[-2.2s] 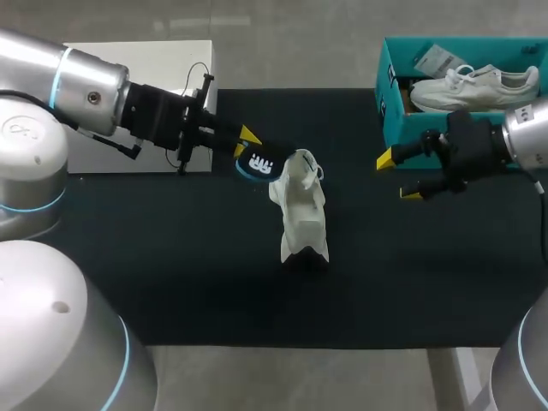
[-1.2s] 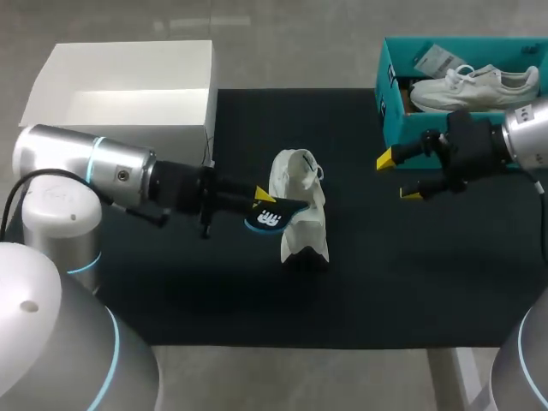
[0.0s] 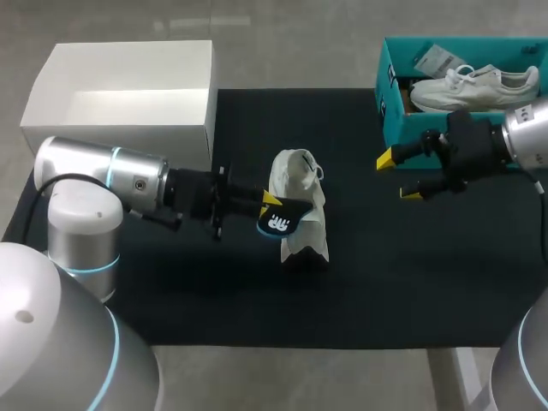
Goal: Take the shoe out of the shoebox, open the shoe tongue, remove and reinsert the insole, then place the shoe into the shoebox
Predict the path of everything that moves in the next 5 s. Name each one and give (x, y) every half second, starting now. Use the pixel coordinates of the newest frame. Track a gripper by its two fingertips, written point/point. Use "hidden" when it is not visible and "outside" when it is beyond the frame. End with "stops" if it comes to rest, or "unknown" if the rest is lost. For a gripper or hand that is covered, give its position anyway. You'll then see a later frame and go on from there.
black and blue insole: (284, 216) (280, 206) (281, 207) (283, 208) (285, 194) (294, 191) (303, 197) (309, 198) (316, 197) (323, 197) (324, 196)
robot's left gripper: (281, 207)/(281, 208) (280, 200)/(280, 202) (270, 199)/(270, 200) (279, 201)/(278, 202) (282, 185)/(282, 187) (298, 195)/(298, 196) (309, 192)/(309, 194) (320, 201)/(320, 203) (320, 198)/(320, 199) (320, 196)/(320, 197) (325, 197)/(325, 199)

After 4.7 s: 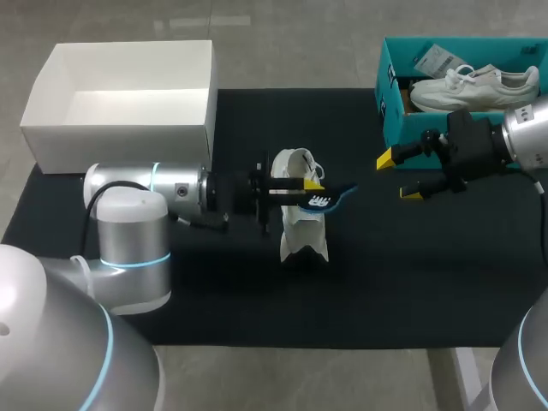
black and blue insole: (326, 197) (323, 196) (320, 195) (319, 202) (316, 184) (306, 196) (303, 206) stops
robot's left gripper: (324, 192)/(324, 193) (325, 196)/(325, 197) (316, 189)/(316, 191) (314, 197)/(314, 198) (313, 185)/(313, 186) (298, 191)/(298, 192) (299, 206)/(299, 207) (299, 210)/(299, 211) (300, 207)/(300, 208) (303, 204)/(303, 213) (304, 201)/(303, 217)

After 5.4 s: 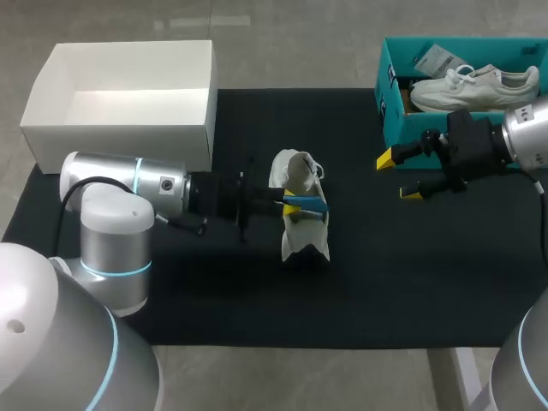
robot's left gripper: (302, 205)/(302, 206) (303, 202)/(303, 203) (307, 191)/(309, 212) (300, 197)/(300, 214) (296, 201)/(296, 202) (303, 202)/(303, 203) (302, 191)/(302, 214) (297, 209)/(297, 209) (296, 203)/(296, 203) (299, 205)/(299, 206) (301, 202)/(299, 217)

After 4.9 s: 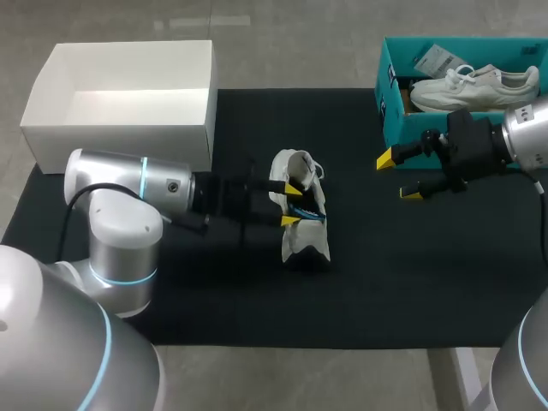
robot's left gripper: (300, 198)/(299, 217) (302, 212)/(302, 212) (301, 208)/(301, 208) (302, 196)/(299, 213) (302, 186)/(294, 215) (285, 184)/(284, 184) (285, 182)/(285, 182) (296, 192)/(296, 192) (299, 205)/(299, 205) (300, 220)/(300, 220) (304, 231)/(304, 231)

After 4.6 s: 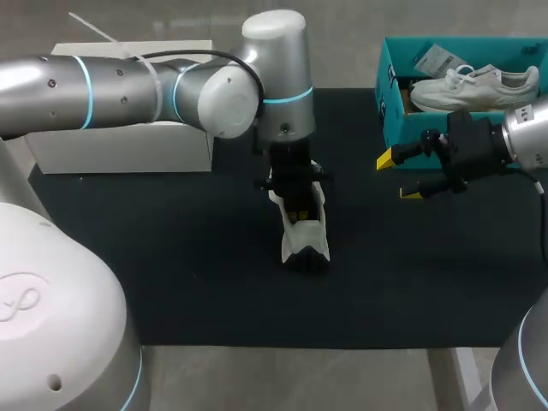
robot's left gripper: (300, 224)/(300, 224) (306, 226)/(306, 226) (301, 232)/(301, 232) (308, 236)/(308, 236) (305, 239)/(305, 239) (312, 245)/(312, 245) (302, 223)/(302, 223) (309, 228)/(309, 228) (312, 203)/(312, 203) (318, 204)/(301, 204) (325, 199)/(284, 200)

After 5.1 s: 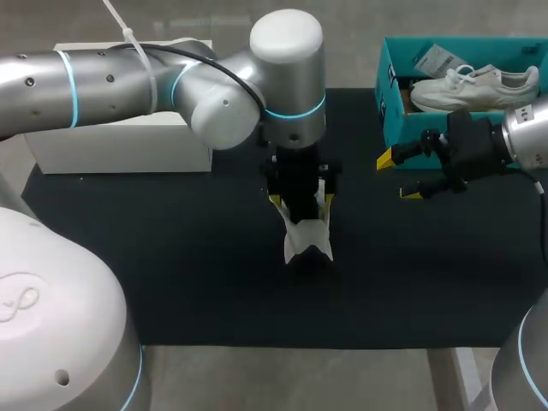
robot's left gripper: (324, 199)/(283, 200) (324, 174)/(283, 178) (320, 146)/(295, 152) (302, 166)/(302, 166) (297, 193)/(297, 193) (297, 176)/(297, 176) (296, 178)/(296, 178) (300, 172)/(300, 172) (308, 169)/(308, 169) (301, 171)/(301, 171) (301, 196)/(301, 196)

